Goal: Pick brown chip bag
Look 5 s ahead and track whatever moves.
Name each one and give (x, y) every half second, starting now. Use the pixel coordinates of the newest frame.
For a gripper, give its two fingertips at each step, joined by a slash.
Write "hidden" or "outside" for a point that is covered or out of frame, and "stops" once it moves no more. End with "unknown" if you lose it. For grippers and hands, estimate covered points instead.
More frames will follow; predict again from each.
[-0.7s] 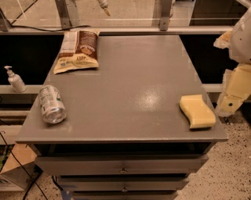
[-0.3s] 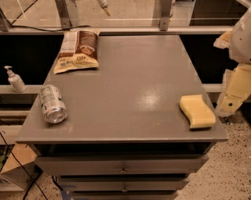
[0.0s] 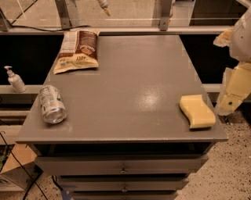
robot gripper with yellow fingers: (220, 112)/(215, 42) (199, 109)/(195, 39) (183, 108)/(182, 41) (170, 107)/(173, 44) (157, 106)/(164, 47) (136, 103)/(146, 50) (127, 101)/(140, 51) (121, 97)/(137, 49) (106, 90)/(125, 46) (92, 84)/(112, 45) (84, 77)/(104, 41)

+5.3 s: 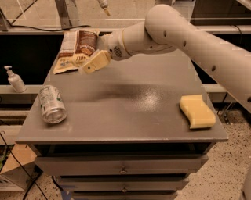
brown chip bag: (78, 51) (78, 51) (78, 51) (78, 51) (75, 51) (72, 51) (69, 49) (72, 49) (76, 48) (81, 36) (89, 18)
robot gripper with yellow fingers: (81, 71)/(100, 38) (78, 73)/(99, 42) (76, 73)/(100, 45) (74, 72)/(97, 46) (70, 68)/(91, 47) (66, 64)/(85, 48) (72, 58)/(80, 50) (76, 51)/(80, 46) (80, 45)/(82, 41) (83, 26)/(86, 23) (89, 1)/(91, 0)

